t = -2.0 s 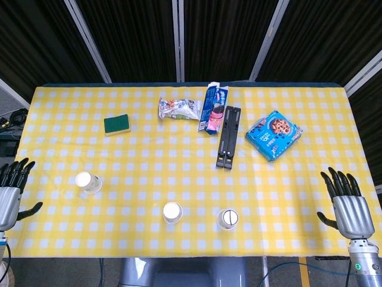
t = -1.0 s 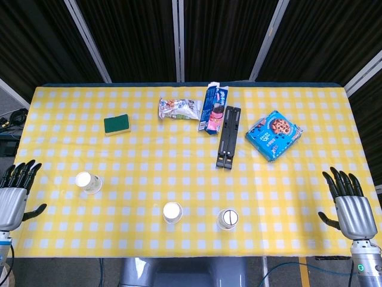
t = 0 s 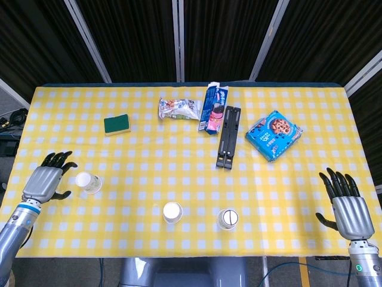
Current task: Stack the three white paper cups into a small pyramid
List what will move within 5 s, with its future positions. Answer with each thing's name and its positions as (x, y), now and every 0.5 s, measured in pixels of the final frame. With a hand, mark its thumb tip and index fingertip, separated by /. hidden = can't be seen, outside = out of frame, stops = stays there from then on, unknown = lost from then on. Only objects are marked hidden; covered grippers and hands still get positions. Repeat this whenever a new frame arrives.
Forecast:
white paper cup: (88, 182) (90, 182) (94, 181) (117, 188) (145, 206) (157, 216) (159, 214) stops
white paper cup: (173, 212) (173, 212) (173, 212) (173, 212) (173, 212) (177, 213) (180, 212) stops
left robot hand: (70, 192)/(77, 166) (78, 189)/(84, 169) (84, 186)/(91, 169) (106, 194)/(115, 178) (134, 210)/(146, 196) (145, 219)/(158, 205) (141, 220)/(160, 188) (102, 213)/(110, 176) (77, 213)/(79, 175) (72, 212)/(73, 174) (72, 211)/(73, 174)
right robot hand: (316, 213)/(319, 173) (317, 213)/(321, 173) (318, 212)/(322, 172) (319, 211)/(324, 171) (321, 210)/(327, 170) (321, 210)/(328, 170) (321, 211)/(327, 171) (309, 216)/(310, 176) (270, 225)/(259, 190) (241, 232)/(226, 201) (235, 230)/(223, 204)

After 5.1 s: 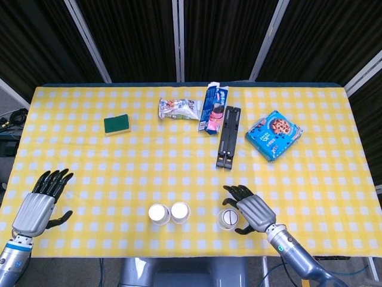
white paper cup with black line: (227, 219) (227, 219) (224, 215) (219, 201) (204, 201) (187, 206) (177, 210) (171, 211) (169, 211) (170, 209) (172, 208)
right robot hand: (235, 230)/(223, 204) (236, 227)/(228, 208) (232, 222)/(225, 204) (227, 208)/(221, 190) (213, 208)/(205, 189) (196, 213)/(189, 194) (186, 216)/(178, 198) (180, 218)/(172, 200) (178, 218)/(170, 199) (179, 217)/(170, 198) (188, 212)/(178, 190)

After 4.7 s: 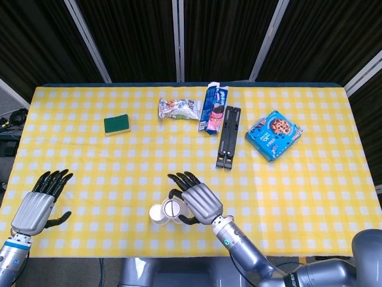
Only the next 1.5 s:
right robot hand: (180, 216)/(170, 197) (194, 210)/(183, 184) (218, 201)/(208, 170) (269, 190)/(271, 154)

